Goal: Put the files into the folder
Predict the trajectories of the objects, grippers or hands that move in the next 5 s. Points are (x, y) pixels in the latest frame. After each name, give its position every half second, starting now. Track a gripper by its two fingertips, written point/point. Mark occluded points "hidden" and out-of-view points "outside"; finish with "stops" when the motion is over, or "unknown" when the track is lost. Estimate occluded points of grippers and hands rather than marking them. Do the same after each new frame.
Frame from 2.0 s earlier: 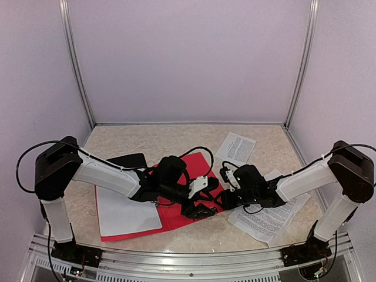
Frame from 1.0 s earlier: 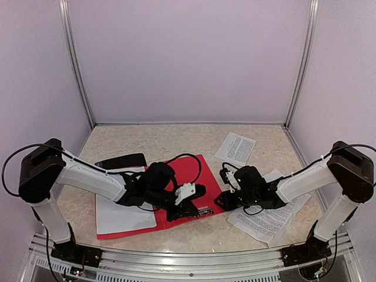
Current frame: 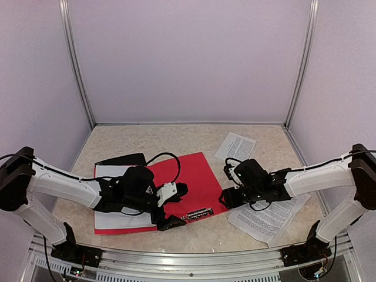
robot's left gripper: (180, 200)/(185, 223) (192, 173)/(204, 194) (191, 183)/(204, 204) (189, 183)/(201, 205) (182, 176)/(198, 197) (176, 164)/(195, 177) (174, 169)/(193, 182) (172, 169)/(192, 181) (170, 167)/(190, 180) (173, 152)/(191, 155) (179, 157)/(197, 156)
robot's right gripper: (219, 200)/(231, 196) (256, 207)/(275, 210) (261, 208)/(285, 213) (264, 216)/(288, 221) (243, 180)/(267, 182) (240, 154)/(257, 156) (237, 157)/(250, 158) (243, 160)/(248, 160) (248, 163)/(249, 164) (237, 150)/(248, 151) (225, 148)/(234, 147)

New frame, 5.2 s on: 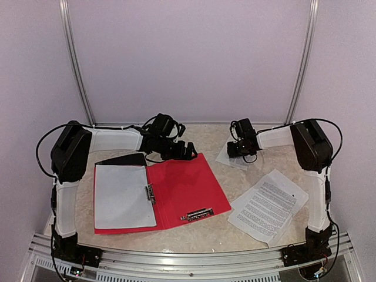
small printed sheet: (236, 153) (243, 169) (245, 170) (246, 170) (245, 170) (245, 171) (244, 172) (242, 172) (235, 167) (218, 157) (193, 177)
robot's left gripper: (178, 156)/(196, 156) (189, 144)/(206, 141) (216, 158)/(230, 155) (219, 171)/(232, 167) (222, 172)/(233, 168) (228, 174)/(235, 170) (228, 175)/(234, 172) (228, 176)/(230, 175) (222, 173)/(222, 173) (209, 156)/(209, 156) (178, 176)/(178, 176)
robot's right gripper: (228, 152)/(235, 152) (236, 171)/(246, 169) (252, 172)/(267, 172) (255, 175)/(269, 175) (251, 171)/(262, 172) (249, 171)/(257, 172) (250, 172)/(256, 173) (252, 172)/(257, 173) (254, 162)/(260, 163) (255, 159)/(260, 160) (249, 163)/(254, 164)

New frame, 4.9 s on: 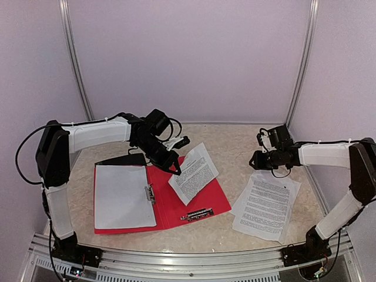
small printed sheet: (194, 174) (192, 183) (191, 189) (190, 192) (189, 190) (190, 195) stops
robot's left gripper: (180, 174)/(180, 174) (175, 181)/(175, 182) (173, 188)/(174, 189) (173, 189)/(173, 190) (172, 186)/(172, 186) (173, 191)/(173, 192) (174, 197)/(175, 198) (180, 190)/(181, 194) (178, 193)/(180, 197) (177, 189)/(180, 194) (179, 182)/(182, 189)
robot's right gripper: (250, 163)/(255, 163) (245, 166)/(250, 166) (244, 167)/(250, 167) (243, 168)/(248, 167) (241, 169)/(246, 169) (241, 169)/(246, 169) (240, 169)/(245, 169) (238, 170)/(244, 170) (238, 171)/(243, 170) (236, 172)/(241, 172) (235, 173)/(240, 172)

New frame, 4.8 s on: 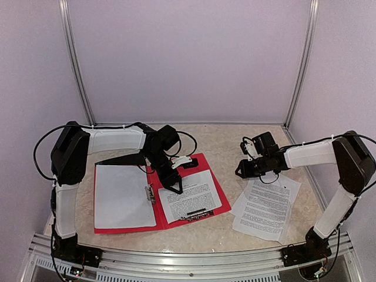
robot's left gripper: (178, 186)/(181, 193) (178, 181)/(182, 189) (177, 173)/(182, 182) (161, 172)/(171, 182) (133, 164)/(157, 168) (128, 180)/(152, 180) (114, 172)/(137, 168) (114, 172)/(137, 168) (114, 172)/(137, 169) (115, 173)/(138, 170) (116, 175)/(139, 172)
robot's right gripper: (236, 172)/(241, 172) (235, 173)/(240, 172) (233, 173)/(239, 173) (214, 179)/(220, 176) (185, 198)/(190, 191) (178, 217)/(182, 210) (174, 219)/(178, 212) (177, 222)/(180, 215) (180, 223)/(182, 216) (181, 220)/(183, 217) (183, 218)/(184, 215)

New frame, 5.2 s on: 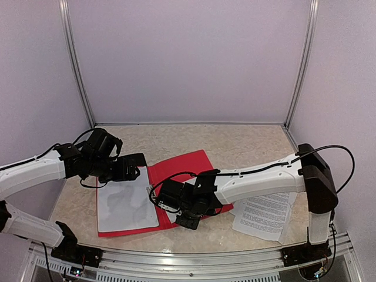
robot's left gripper: (117, 175)/(139, 172) (117, 176)/(139, 173) (117, 176)/(140, 173) (119, 176)/(141, 174) (119, 177)/(142, 174) (119, 176)/(142, 174) (119, 176)/(141, 174) (119, 177)/(142, 175) (119, 178)/(142, 176) (124, 178)/(146, 178) (135, 178)/(157, 181)
robot's right gripper: (185, 217)/(186, 214) (189, 217)/(190, 214) (194, 217)/(196, 212) (198, 217)/(201, 211) (188, 215)/(193, 205) (185, 215)/(188, 208) (188, 213)/(190, 209) (195, 214)/(196, 210) (202, 213)/(204, 207) (208, 212)/(213, 204) (201, 206)/(208, 198)

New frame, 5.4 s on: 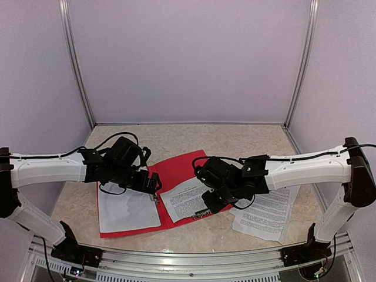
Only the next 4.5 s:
robot's left gripper: (140, 182)/(161, 186) (142, 183)/(164, 188) (141, 183)/(163, 188) (141, 183)/(163, 188) (142, 184)/(164, 189) (154, 195)/(171, 205) (180, 210)/(189, 225) (195, 217)/(199, 229) (194, 213)/(197, 224) (192, 213)/(195, 221)
robot's right gripper: (206, 202)/(213, 198) (204, 205)/(209, 202) (206, 207)/(209, 205) stops

